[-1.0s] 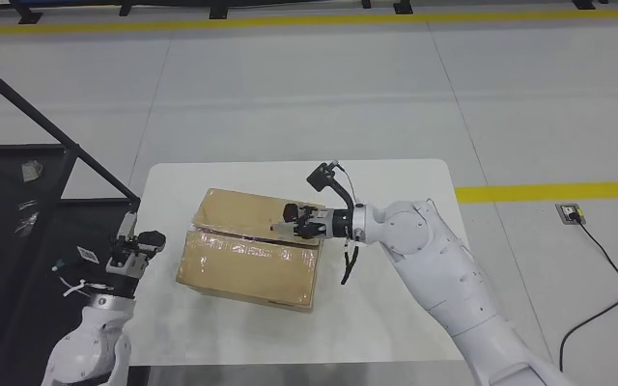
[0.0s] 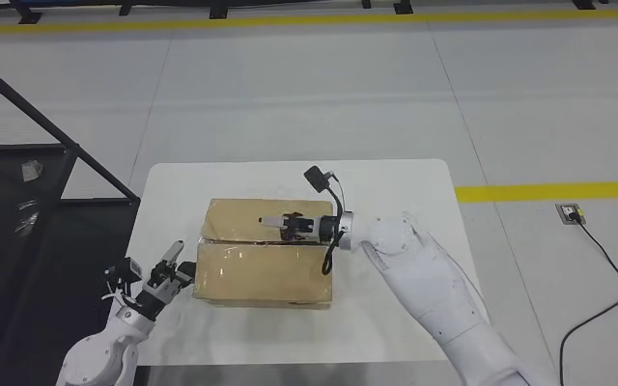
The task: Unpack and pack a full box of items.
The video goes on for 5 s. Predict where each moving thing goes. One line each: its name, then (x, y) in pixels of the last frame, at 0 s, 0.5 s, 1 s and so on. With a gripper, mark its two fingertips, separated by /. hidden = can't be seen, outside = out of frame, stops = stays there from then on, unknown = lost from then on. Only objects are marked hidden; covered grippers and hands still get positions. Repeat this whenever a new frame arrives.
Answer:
brown cardboard box: (266, 253) (266, 253) (279, 254) (280, 254) (280, 254) (281, 255) (281, 254) (286, 253) (292, 251) stops
robot's left gripper: (196, 266)/(179, 241) (197, 270)/(176, 242) (214, 274)/(195, 247) (199, 274)/(176, 245) (190, 273)/(165, 244) (190, 270)/(166, 241) (190, 270)/(166, 241) (190, 265)/(166, 236) (190, 262)/(166, 233) (188, 262)/(163, 232) (186, 263)/(160, 234)
robot's right gripper: (260, 219)/(282, 227) (259, 216)/(276, 233) (241, 217)/(259, 239) (210, 226)/(233, 247) (203, 223)/(226, 247) (211, 240)/(238, 261) (218, 228)/(244, 250) (251, 217)/(273, 243) (288, 209)/(306, 237) (323, 191)/(334, 224) (317, 186)/(326, 220)

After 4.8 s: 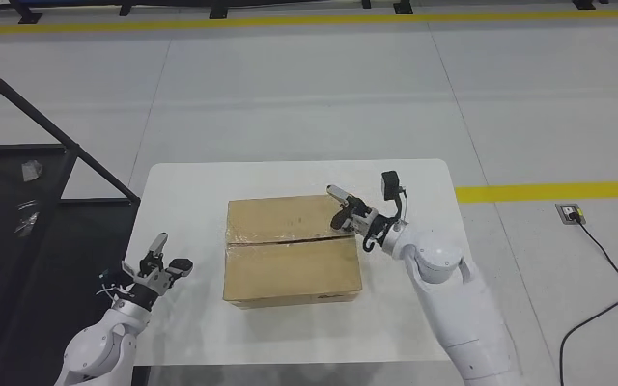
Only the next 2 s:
robot's right gripper: (329, 185)/(335, 218) (293, 192)/(305, 223) (264, 211)/(285, 237) (312, 202)/(325, 230) unknown

